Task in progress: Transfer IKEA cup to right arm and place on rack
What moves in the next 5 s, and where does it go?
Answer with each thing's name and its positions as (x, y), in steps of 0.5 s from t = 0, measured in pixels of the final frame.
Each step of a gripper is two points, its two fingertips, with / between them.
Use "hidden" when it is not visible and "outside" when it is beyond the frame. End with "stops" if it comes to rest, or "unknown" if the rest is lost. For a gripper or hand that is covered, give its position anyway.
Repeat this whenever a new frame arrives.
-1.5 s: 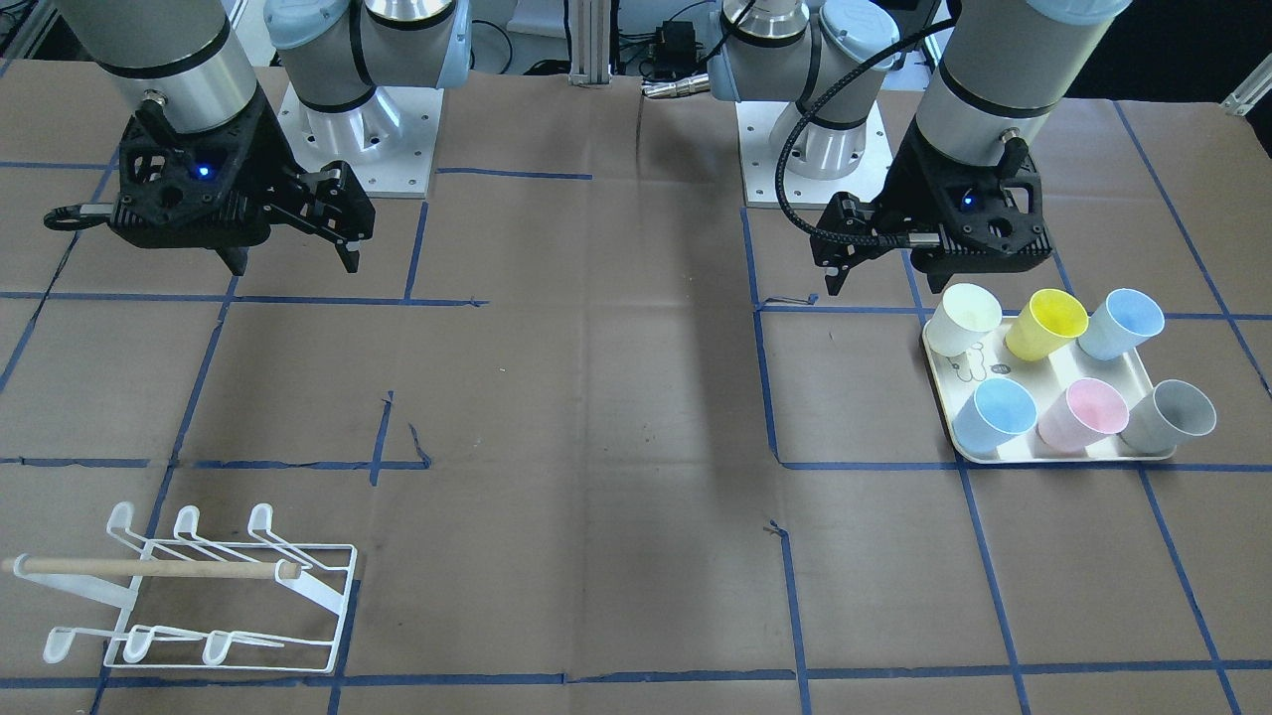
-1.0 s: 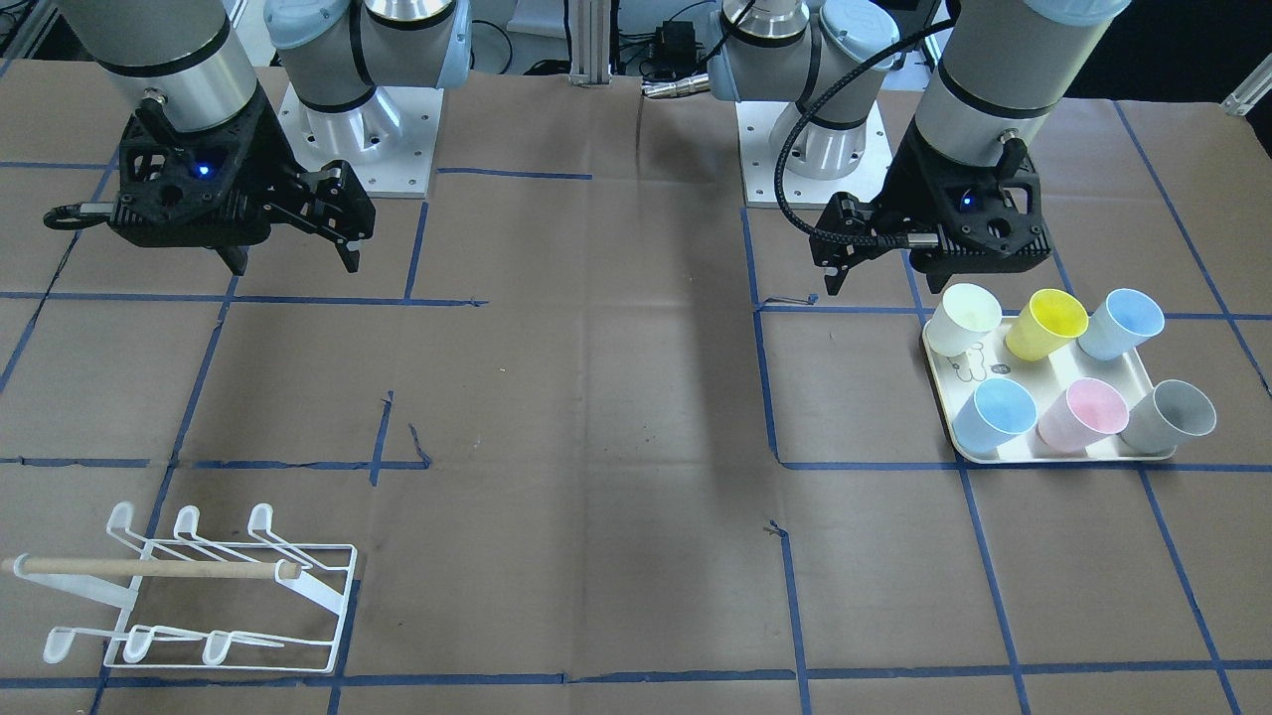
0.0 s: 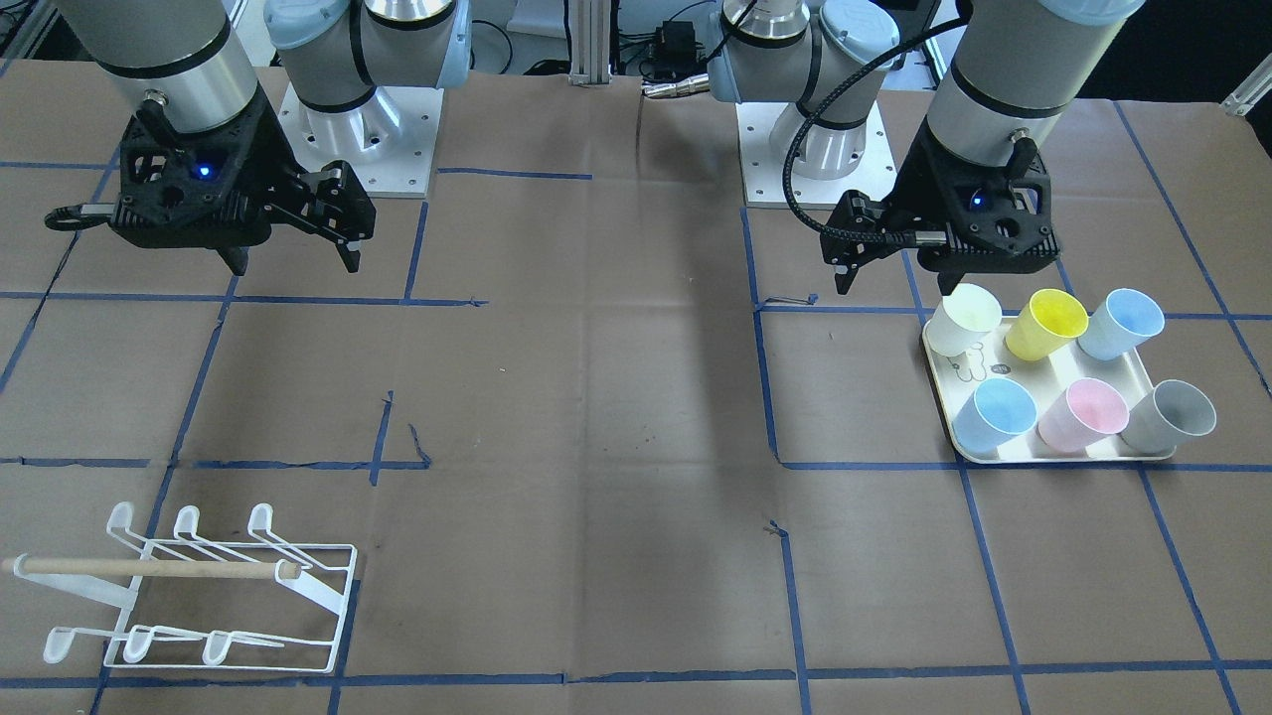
light blue cup: (994, 415) (994, 415) (994, 415) (994, 415) (994, 415) (994, 415) (995, 415) (997, 414) (1000, 413) (1020, 428) (1041, 444)
robot's left gripper: (938, 290)/(845, 289) (1044, 306)/(952, 301) (1115, 316)/(1028, 312) (1087, 357)/(1007, 356) (1044, 400)/(973, 402) (1012, 409)/(946, 412) (1005, 411)/(946, 414) (989, 411)/(961, 413) (987, 404)/(986, 404) (1035, 373)/(1033, 373) (1065, 385)/(1063, 385)
robot's right gripper: (351, 262)/(250, 265) (352, 262)/(251, 265) (352, 264)/(251, 267) (353, 266)/(252, 270) (361, 301)/(260, 307) (389, 342)/(290, 356) (423, 351)/(330, 373) (469, 331)/(391, 367) (476, 285)/(427, 333) (473, 250)/(448, 303) (455, 223)/(451, 282)

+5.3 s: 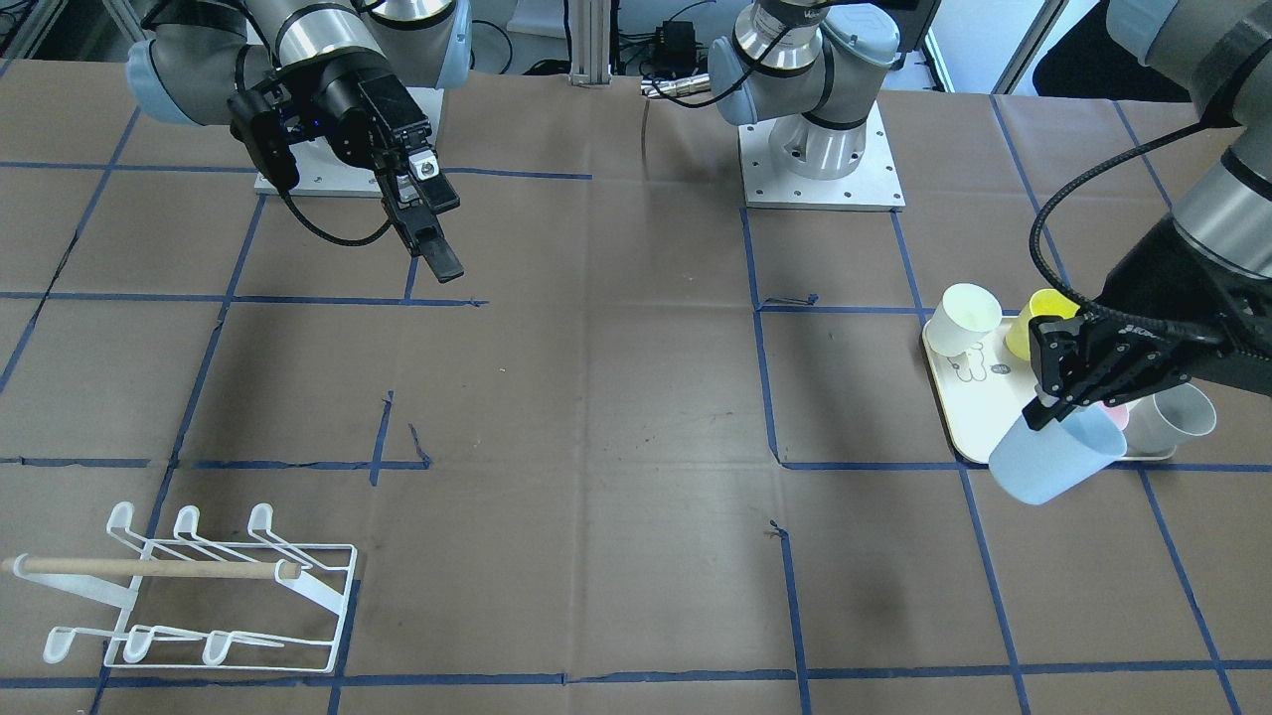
light blue cup: (1055, 455) (914, 450) (773, 445) (690, 417) (642, 376) (619, 357) (617, 356) (616, 355) (616, 355) (618, 350) (620, 344)
robot's left gripper: (1033, 423)/(1031, 422) (964, 490)/(961, 489) (775, 435)/(773, 433) (652, 352)/(650, 350) (621, 320)/(619, 318) (616, 316)/(615, 314) stops
robot's right gripper: (443, 210)/(451, 272) (443, 205)/(451, 269) (446, 220)/(455, 278) (443, 253)/(464, 294) (456, 318)/(474, 331) (513, 322)/(520, 324) (544, 322)/(545, 320) (562, 344)/(559, 338) (586, 376)/(579, 366) (594, 382)/(585, 370) (610, 379)/(597, 367)

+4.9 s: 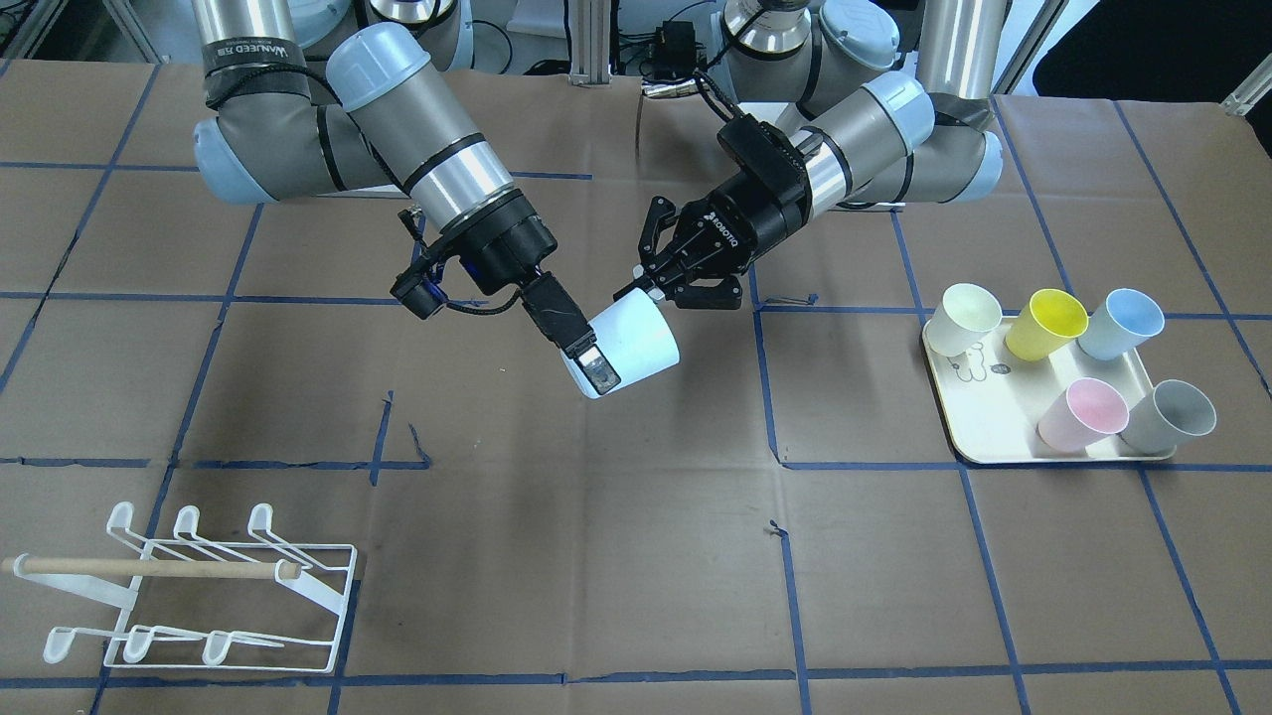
light blue cup: (620, 344) (621, 343) (623, 342) (624, 342) (588, 362) (503, 409) (395, 473) (263, 551) (183, 603) (185, 632) (212, 645)
robot's left gripper: (617, 308)/(616, 306) (618, 309)/(617, 307) (618, 309)/(617, 307) (633, 324)/(611, 297) (667, 343)/(615, 278) (764, 377)/(692, 307) (866, 450)/(778, 398) (961, 469)/(864, 452) (937, 359)/(842, 364) (937, 284)/(847, 290) (990, 228)/(912, 225)
robot's right gripper: (608, 380)/(596, 368) (617, 376)/(602, 364) (623, 376)/(610, 366) (627, 376)/(615, 368) (623, 380)/(612, 371) (520, 439)/(517, 430) (370, 518)/(358, 511) (259, 580)/(216, 572) (190, 641)/(124, 632) (200, 667)/(131, 659) (198, 659)/(134, 649)

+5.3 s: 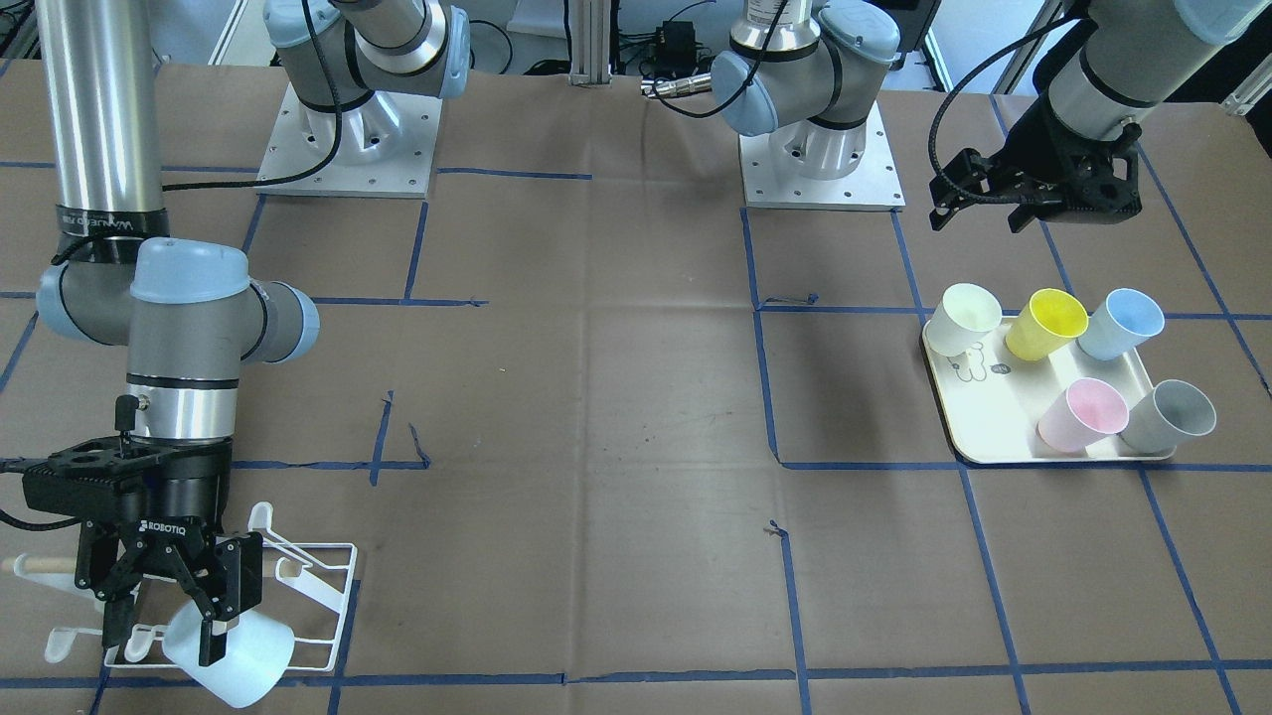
white cup: (962, 320) (962, 320) (962, 320) (962, 320) (963, 321) (964, 322) (1022, 325) (1071, 345) (1055, 454) (935, 476) (766, 457)
robot's left gripper: (1006, 228)/(934, 226) (990, 272)/(922, 274) (977, 298)/(912, 301) (973, 310)/(911, 310) (973, 314)/(919, 315) (960, 316)/(951, 316) (981, 314)/(979, 314) (1055, 317)/(1053, 317) (1051, 407)/(1049, 407) (927, 474)/(924, 472) (750, 427)/(748, 425)
robot's right gripper: (201, 658)/(127, 645) (204, 654)/(112, 636) (181, 634)/(81, 617) (210, 568)/(107, 561) (313, 464)/(230, 480) (392, 382)/(342, 410) (423, 333)/(403, 366) (420, 320)/(436, 344) (416, 330)/(437, 348) (418, 338)/(438, 353) (421, 346)/(440, 356)

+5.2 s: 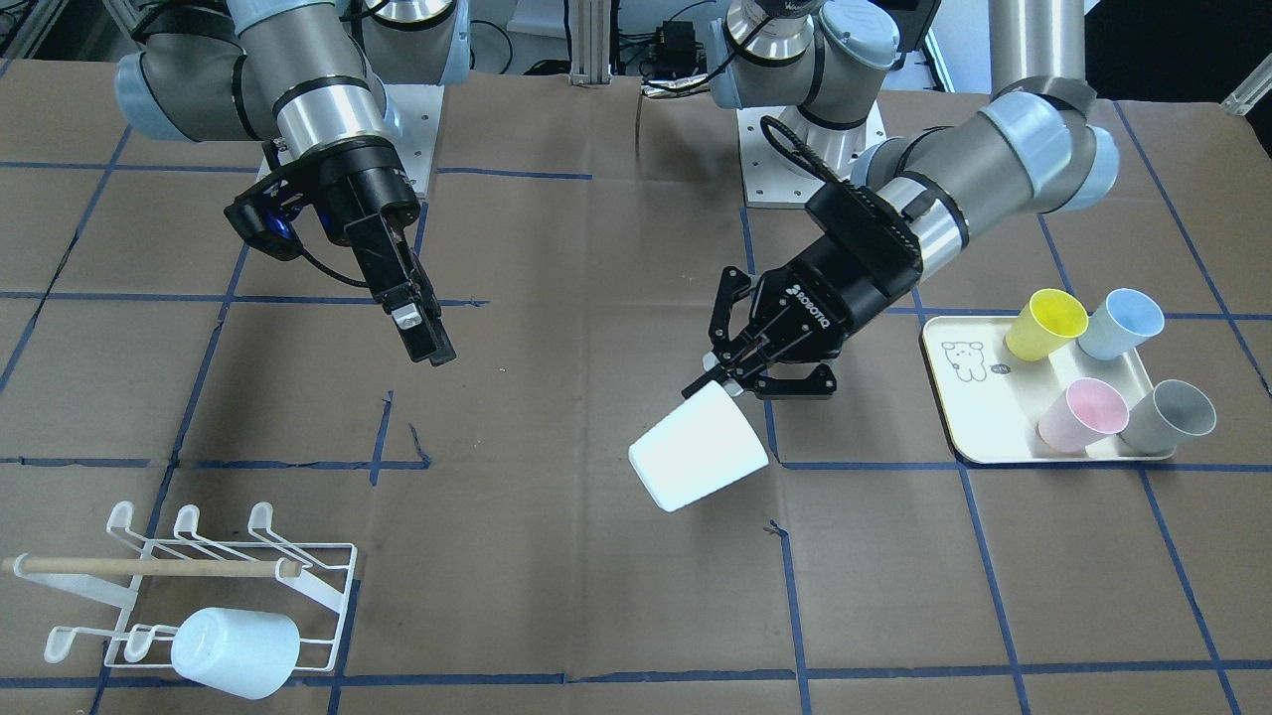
white cup: (698, 449) (608, 404) (593, 390) (582, 381) stops
robot's left gripper: (692, 405)/(690, 403) (602, 364)/(600, 361) (581, 345)/(579, 343) (580, 344)/(579, 342) (580, 344)/(579, 342) (580, 344)/(579, 342) (580, 344)/(579, 342) (580, 344)/(579, 342) (580, 343)/(579, 341) (582, 346)/(577, 338) (597, 361)/(571, 320)
robot's right gripper: (425, 353)/(443, 358) (454, 353)/(465, 353) (491, 350)/(492, 348) (527, 355)/(519, 349) (550, 379)/(537, 371) (556, 407)/(543, 395) (559, 417)/(545, 403) (573, 411)/(557, 397) (578, 410)/(562, 397) stops

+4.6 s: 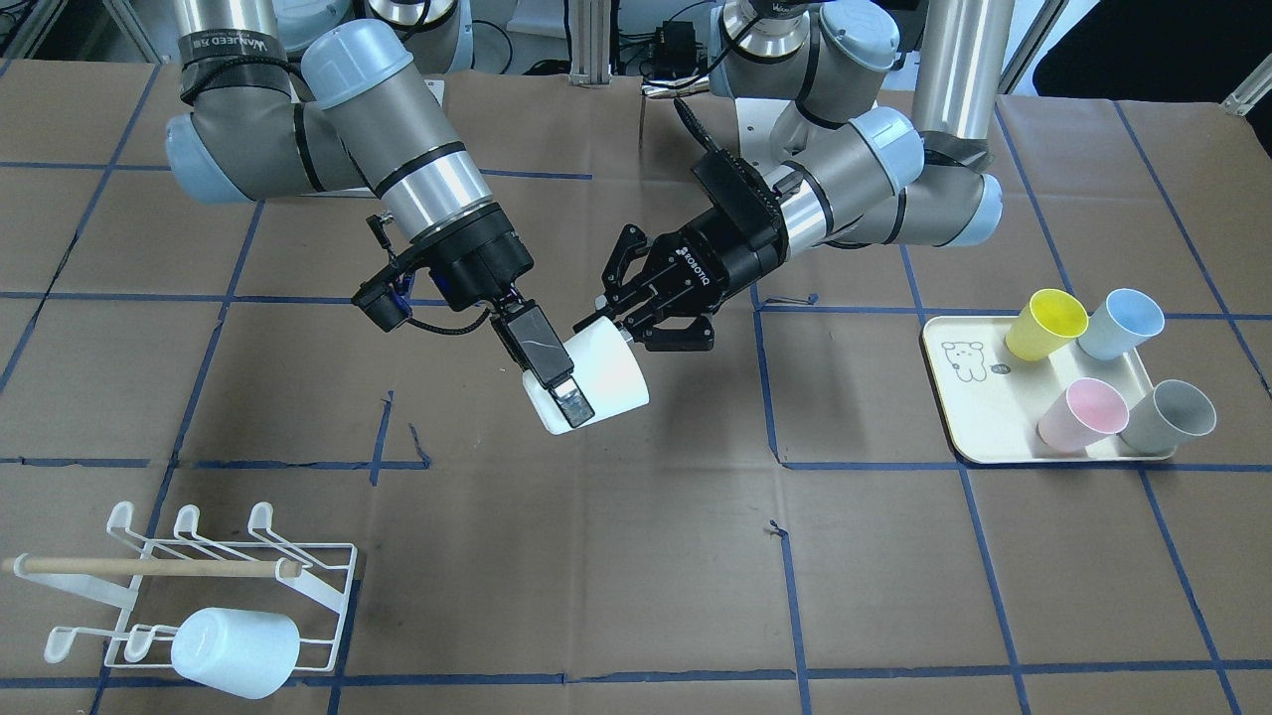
white cup: (586, 377) (586, 377) (581, 380) (535, 406) (340, 477) (131, 556) (35, 620) (19, 636) (28, 636) (38, 636) (73, 638)
robot's left gripper: (582, 347)/(577, 337) (611, 368)/(571, 308) (699, 381)/(639, 307) (801, 445)/(723, 380) (917, 526)/(815, 497) (915, 419)/(817, 417) (905, 301)/(814, 303) (904, 271)/(814, 270) stops
robot's right gripper: (580, 414)/(568, 404) (580, 414)/(568, 404) (577, 416)/(565, 407) (498, 460)/(482, 454) (304, 527)/(271, 522) (114, 601)/(59, 594) (7, 658)/outside outside (5, 681)/outside (24, 671)/outside (52, 655)/outside

